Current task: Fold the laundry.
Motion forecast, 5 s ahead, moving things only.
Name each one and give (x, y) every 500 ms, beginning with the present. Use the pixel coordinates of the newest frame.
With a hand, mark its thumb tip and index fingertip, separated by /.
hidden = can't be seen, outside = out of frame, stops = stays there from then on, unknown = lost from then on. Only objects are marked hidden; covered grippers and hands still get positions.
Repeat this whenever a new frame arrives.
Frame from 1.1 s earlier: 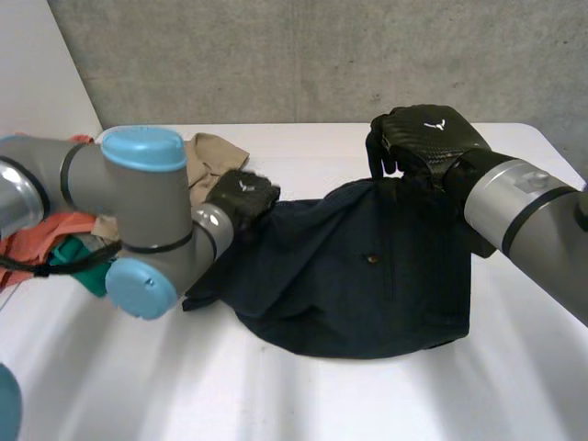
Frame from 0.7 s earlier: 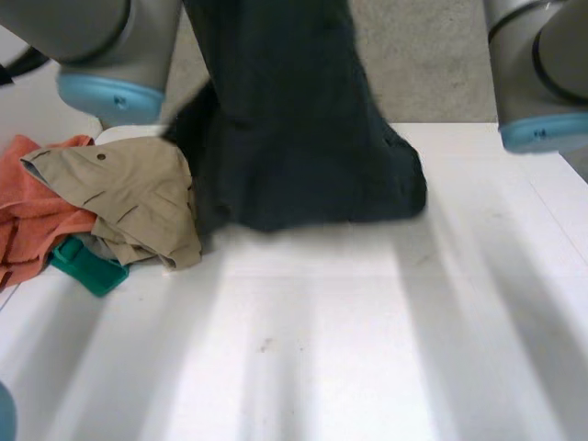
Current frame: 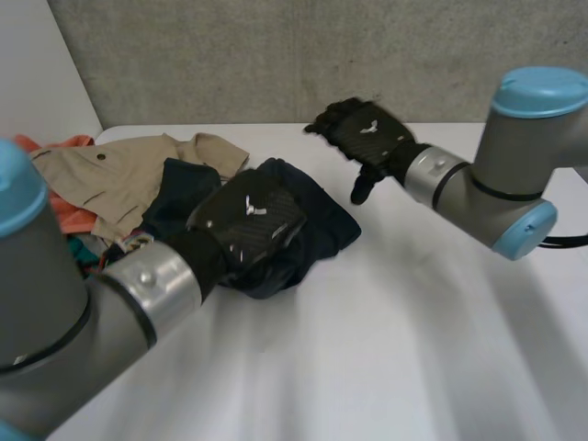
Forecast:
dark navy shorts: (246, 228) (248, 233) (283, 268) (282, 270) (289, 275) (308, 259) (302, 162) (287, 108) (304, 206) (304, 227) (306, 237)
left robot hand: (280, 259)/(296, 230) (250, 257)/(270, 226) (248, 263)/(266, 237) (235, 286)/(256, 258) (233, 308)/(255, 280) (241, 253)/(264, 223) (231, 94)/(249, 66) (213, 83)/(227, 60) (225, 236)/(243, 206) (221, 291)/(240, 260) (159, 246)/(187, 193)
right robot hand: (356, 200)/(307, 130) (329, 204)/(308, 182) (384, 274)/(366, 230) (380, 280)/(357, 251) (406, 305)/(382, 281) (441, 277)/(421, 257) (429, 136)/(412, 110) (430, 111)/(409, 76) (416, 236)/(385, 198) (412, 274)/(388, 250) (431, 291)/(409, 268)

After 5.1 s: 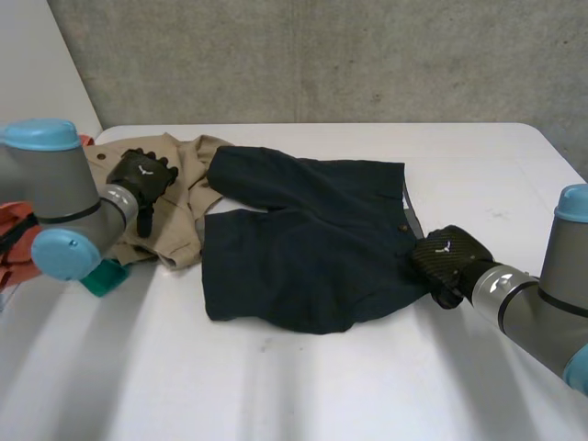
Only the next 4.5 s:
dark navy shorts: (307, 239) (307, 239) (307, 239) (307, 239) (306, 237) (303, 232) (303, 233) (302, 230) (307, 255) (315, 286)
khaki shorts: (142, 194) (141, 186) (141, 177) (140, 169) (85, 142) (103, 152) (91, 141) (107, 141) (114, 142) (114, 142)
orange towel: (33, 209) (32, 208) (32, 206) (31, 204) (21, 214) (25, 214) (16, 208) (26, 194) (30, 190) (31, 190)
green cloth: (90, 263) (91, 263) (91, 263) (92, 263) (93, 259) (90, 254) (80, 235) (80, 245) stops
left robot hand: (144, 233)/(175, 175) (143, 225)/(171, 170) (141, 217)/(167, 166) (140, 209)/(164, 162) (77, 166)/(88, 134) (110, 203)/(135, 153) (95, 213)/(105, 185) (85, 220)/(105, 178) (132, 277)/(157, 240) (186, 340)/(210, 314)
right robot hand: (435, 294)/(413, 270) (434, 289)/(412, 264) (433, 284)/(412, 258) (432, 279)/(411, 252) (432, 272)/(410, 245) (431, 251)/(410, 226) (431, 257)/(409, 232) (430, 240)/(408, 212) (440, 281)/(417, 256) (454, 339)/(427, 316)

